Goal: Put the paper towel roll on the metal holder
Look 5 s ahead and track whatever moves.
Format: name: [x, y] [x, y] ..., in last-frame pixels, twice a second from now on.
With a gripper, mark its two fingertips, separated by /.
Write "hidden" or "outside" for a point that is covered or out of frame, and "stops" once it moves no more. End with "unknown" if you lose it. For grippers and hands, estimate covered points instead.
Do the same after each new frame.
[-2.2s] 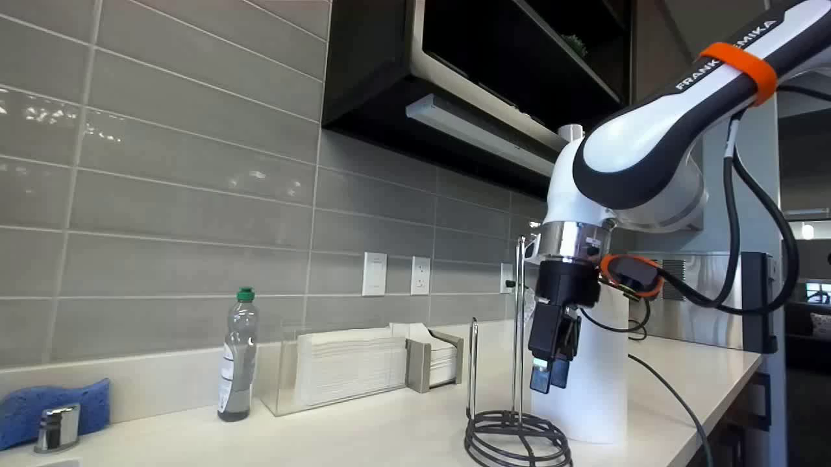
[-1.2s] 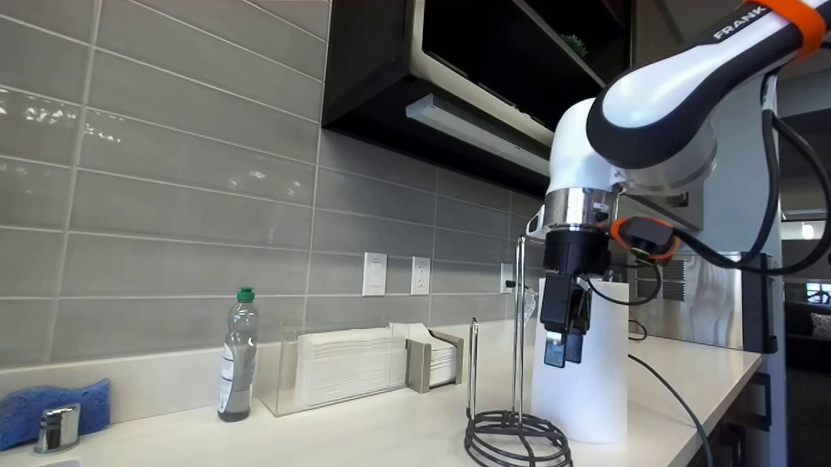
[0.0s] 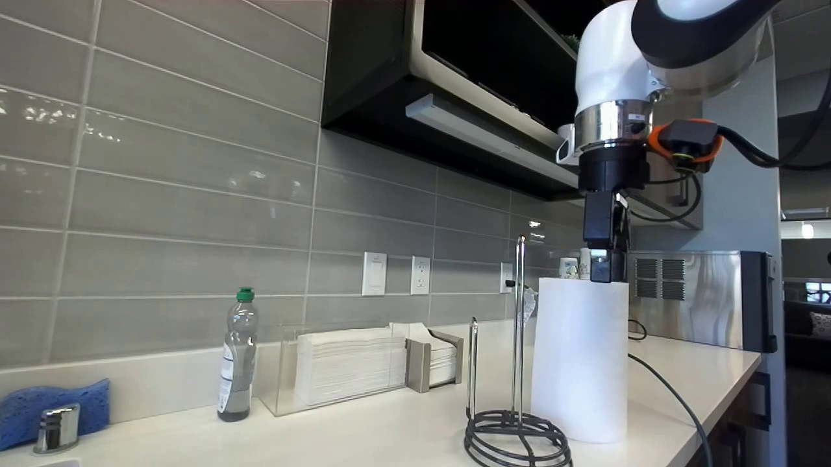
gripper: [615, 280]/[601, 283] [613, 243]/[596, 246] [629, 236]/[612, 240] [636, 240]/[623, 244] [616, 256]/[608, 261] [602, 268]/[596, 275] [600, 270]/[594, 277] [588, 280]/[582, 289] stops

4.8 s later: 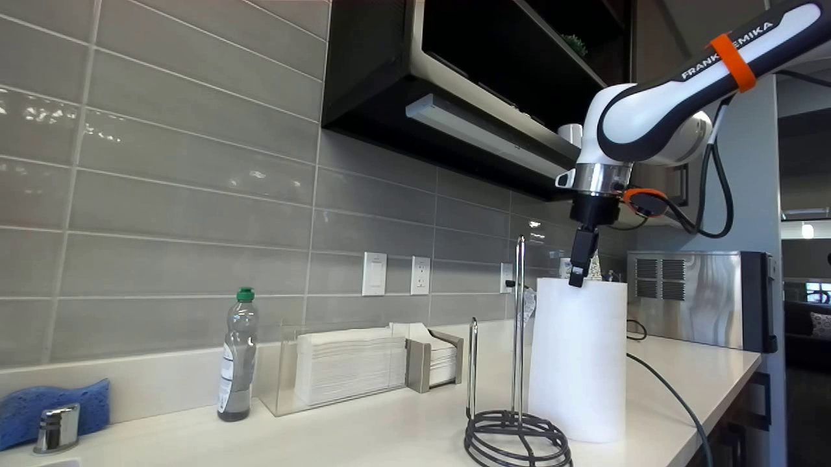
white paper towel roll: [578, 359] [578, 359] [583, 361] [609, 322] [618, 252] [620, 246] [614, 220] [606, 188] [598, 155] [573, 135] [555, 143]
gripper: [581, 276]/[575, 286] [581, 288]/[577, 296] [585, 290]/[582, 295] [609, 248]/[608, 252] [624, 179]/[625, 180] [623, 173]/[625, 174] [623, 162]/[625, 162] [639, 113]/[643, 110] [615, 85]/[619, 81] [589, 67]/[594, 60] [569, 78]/[573, 70]

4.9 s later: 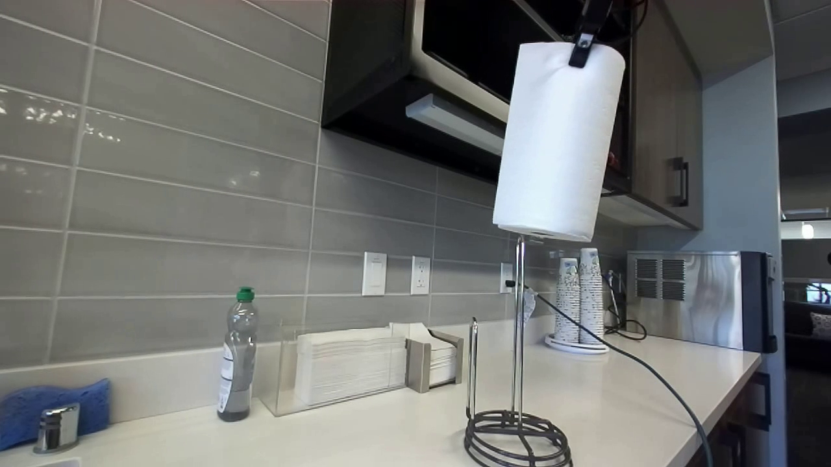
white paper towel roll: [557, 141] [544, 154] [543, 157] [543, 153] [548, 130] [549, 136] [545, 141] [541, 142] [537, 142] [532, 140] [530, 149]
gripper: [572, 76]/[576, 68] [556, 90]/[559, 83] [553, 93]/[558, 86] [552, 89]/[557, 82] [558, 64]/[565, 54] [559, 67]/[567, 57] [552, 77]/[560, 67] [550, 78]/[558, 69] [545, 79]/[553, 70] [542, 76]/[549, 67] [536, 89]/[542, 81]

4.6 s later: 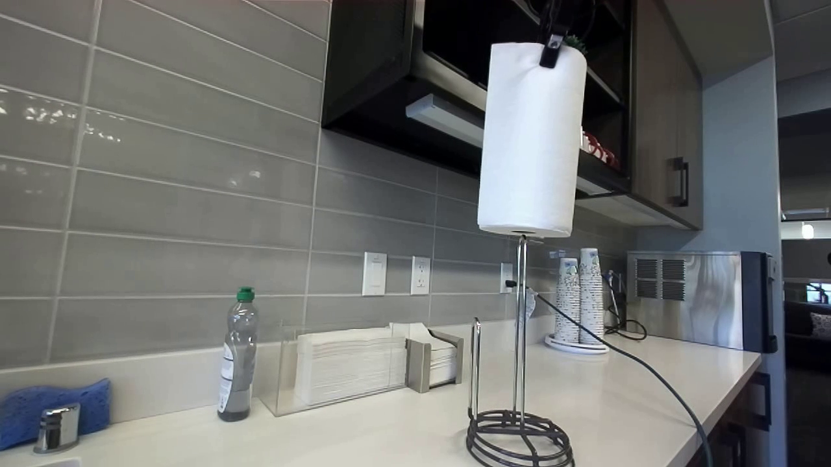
white paper towel roll: [531, 140] [530, 151] [529, 162] [529, 187] [530, 237] [531, 251] stops
gripper: [540, 76]/[548, 68] [535, 92]/[541, 85] [532, 104]/[538, 97] [533, 107]/[541, 97] [534, 104]/[546, 88] [540, 109]/[553, 92] [544, 127]/[563, 108] [558, 145]/[584, 122] [558, 161]/[586, 140] [542, 173]/[568, 159] [548, 180]/[568, 171]

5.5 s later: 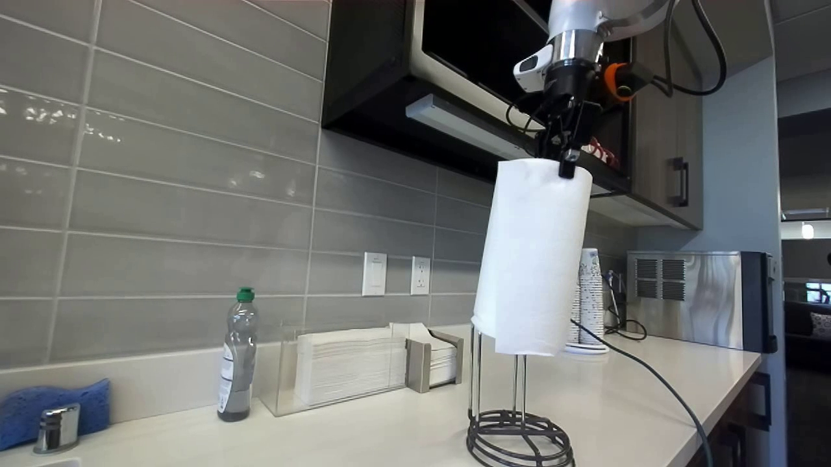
white paper towel roll: [532, 257] [531, 254] [529, 251] [529, 246] [532, 240] [534, 240] [536, 245] [535, 251] [539, 292] [542, 333] [544, 358]
gripper: [550, 185]/[566, 178] [549, 183]/[562, 179] [546, 181]/[560, 176] [546, 176]/[560, 171] [546, 168]/[560, 163] [548, 167]/[561, 162] [544, 171]/[554, 165] [545, 174]/[550, 169] stops

